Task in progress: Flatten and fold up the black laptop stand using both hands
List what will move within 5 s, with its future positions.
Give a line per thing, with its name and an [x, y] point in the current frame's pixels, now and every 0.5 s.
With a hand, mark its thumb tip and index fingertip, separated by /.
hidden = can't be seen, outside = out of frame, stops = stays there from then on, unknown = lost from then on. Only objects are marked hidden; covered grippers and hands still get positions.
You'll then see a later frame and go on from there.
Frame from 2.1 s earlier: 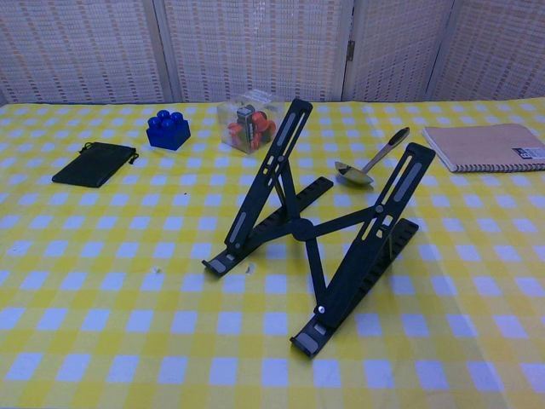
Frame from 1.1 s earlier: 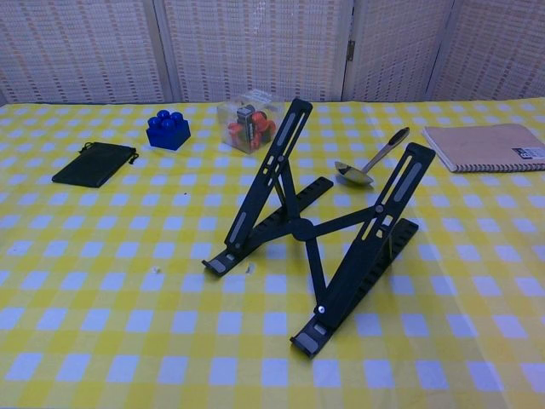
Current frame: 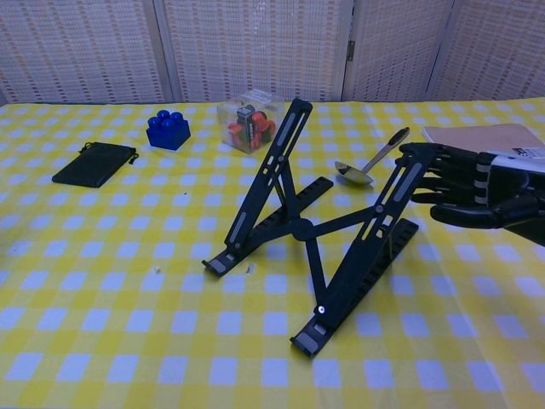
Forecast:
black laptop stand: [317, 228] [303, 229] [291, 234] [289, 235] [289, 236] [286, 240] [280, 249] [281, 250] [281, 250] [266, 255] [243, 265]
right robot hand: [431, 212]/[400, 148] [330, 183]/[299, 127] [302, 183]/[254, 115] [351, 194]/[291, 122] [383, 237]/[318, 170] [365, 280]/[303, 218] [352, 288]/[292, 228] [351, 216]/[296, 175] [296, 171]/[241, 171] [243, 184]/[191, 186] [231, 176]/[172, 175]

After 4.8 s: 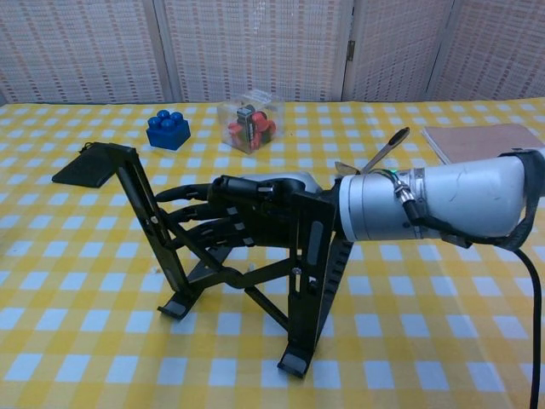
black laptop stand: [244, 264] [241, 267] [241, 267] [241, 267] [241, 267] [241, 267] [240, 268] [236, 273] [227, 273] [225, 276] [224, 278]
left robot hand: outside outside [34, 249]/[74, 200] [109, 274]/[136, 239] [137, 275]/[155, 254] [154, 275]/[166, 263] [156, 274]/[166, 266] [149, 281]/[160, 269] [134, 277]/[168, 266] [118, 266]/[162, 231] [98, 254]/[145, 209]
right robot hand: [210, 196]/[156, 199] [261, 147]/[196, 141] [369, 85]/[305, 81] [416, 90]/[353, 81] [426, 98]/[364, 89] [433, 104]/[372, 95] [435, 107]/[374, 97] [425, 120]/[365, 108] [415, 166]/[352, 147] [364, 251]/[313, 209] [315, 283]/[258, 217]

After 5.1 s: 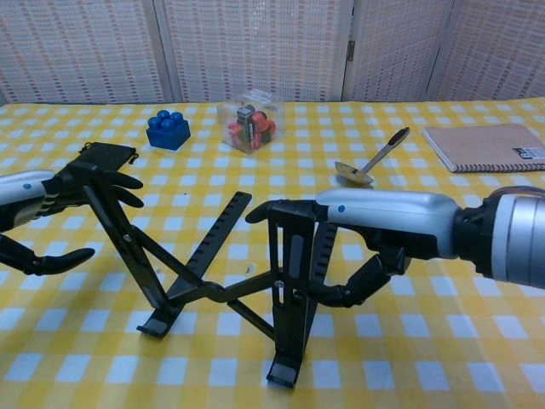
black laptop stand: [224, 278] [223, 286] [223, 286] [223, 286] [237, 269] [255, 259] [258, 272] [260, 277] stops
left robot hand: [94, 251]/[142, 204] [89, 253]/[139, 207] [93, 255]/[142, 209] [91, 255]/[141, 209] [83, 248]/[132, 203] [74, 230]/[123, 185] [95, 210]/[138, 153] [129, 214]/[171, 149] [144, 223]/[187, 156] [135, 227]/[179, 159] [128, 228]/[171, 159]
right robot hand: [305, 290]/[247, 219] [300, 297]/[244, 227] [332, 308]/[267, 224] [313, 339]/[234, 256] [281, 284]/[229, 210] [370, 202]/[337, 144] [417, 180]/[371, 111] [417, 207]/[382, 168] [393, 235]/[374, 219] [373, 248]/[353, 221] [346, 245]/[328, 218]

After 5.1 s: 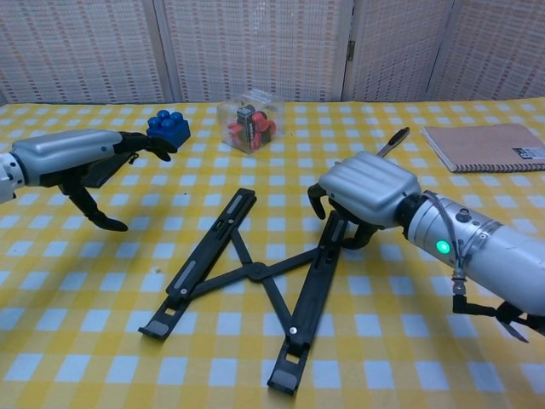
black laptop stand: [255, 278] [211, 279] [211, 279] [211, 279] [213, 280] [216, 281] [216, 282] [215, 284] [211, 287] [208, 292] [208, 292]
left robot hand: [127, 228]/[169, 159] [118, 222]/[159, 153] [139, 212]/[182, 148] [153, 222]/[191, 170] [164, 232]/[199, 184] [166, 234]/[201, 186] [170, 236]/[203, 187] [177, 239]/[211, 189] [181, 235]/[214, 184] [150, 212]/[178, 159] [135, 211]/[163, 158]
right robot hand: [340, 244]/[323, 217] [290, 228]/[275, 204] [285, 232]/[261, 202] [302, 253]/[277, 225] [301, 267]/[277, 239] [292, 287]/[267, 261] [280, 294]/[253, 267] [265, 293]/[238, 266] [248, 294]/[208, 259] [252, 300]/[158, 238] [255, 314]/[150, 276]

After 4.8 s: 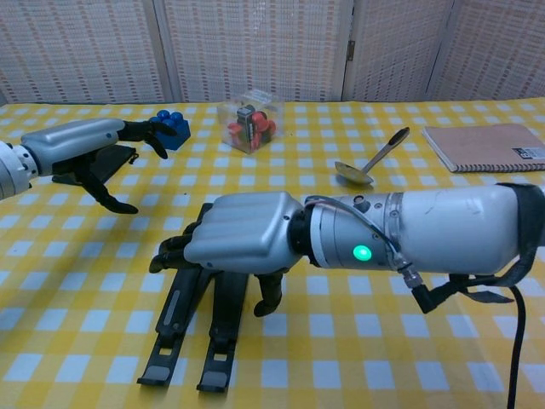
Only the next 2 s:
black laptop stand: [208, 292] [208, 292] [214, 287] [219, 288] [221, 293]
left robot hand: [137, 210]/[166, 158] [131, 212]/[159, 158] [128, 210]/[157, 156] [115, 195]/[140, 143] [96, 176]/[117, 125]
right robot hand: [256, 312]/[151, 269] [252, 317]/[148, 286] [246, 309]/[176, 286] [251, 294]/[181, 258] [263, 279]/[163, 216]

